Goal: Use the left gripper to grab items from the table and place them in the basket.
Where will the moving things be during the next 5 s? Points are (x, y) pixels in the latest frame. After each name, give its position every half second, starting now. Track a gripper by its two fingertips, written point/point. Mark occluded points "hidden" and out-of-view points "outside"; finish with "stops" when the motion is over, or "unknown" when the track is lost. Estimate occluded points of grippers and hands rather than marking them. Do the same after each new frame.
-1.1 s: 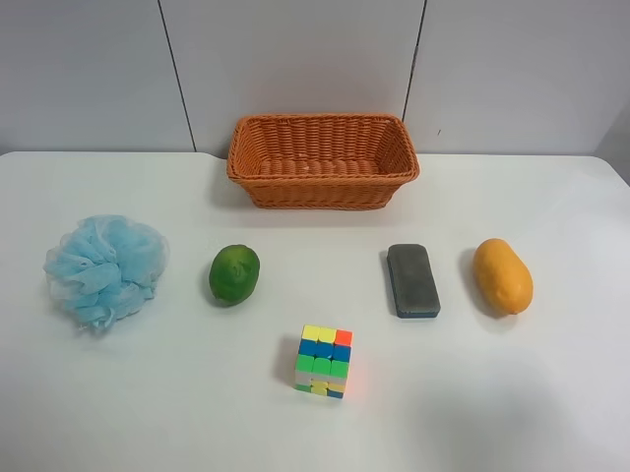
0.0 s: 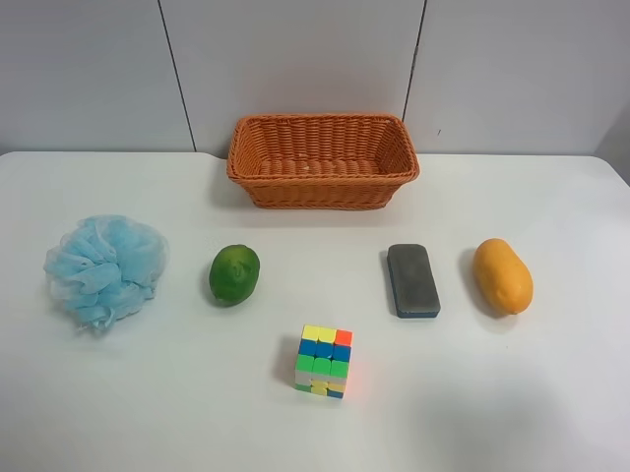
green lime: (234, 274) (234, 274) (234, 274) (234, 274) (233, 275) (233, 276) (232, 277) (234, 188) (275, 135) (316, 126) (321, 152)
black robot gripper: outside outside (215, 243)/(132, 238) (244, 270)/(170, 265) (250, 279)/(185, 274) (255, 288)/(199, 282) (256, 291)/(206, 285) (259, 200)/(209, 194) (297, 150)/(253, 142) (336, 143)/(296, 131) (342, 157)/(300, 144)

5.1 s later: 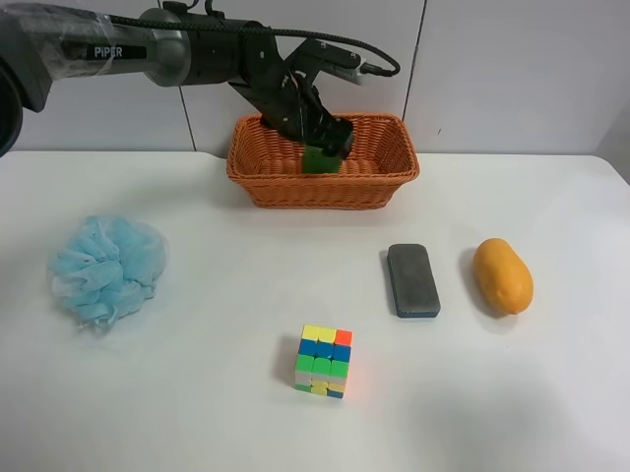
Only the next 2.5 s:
green lime: (322, 156) (303, 154) (283, 152) (300, 157) (304, 161) (303, 161)
black robot gripper: (344, 159)/(301, 147) (297, 133)/(240, 108) (251, 107)/(178, 69) outside outside outside

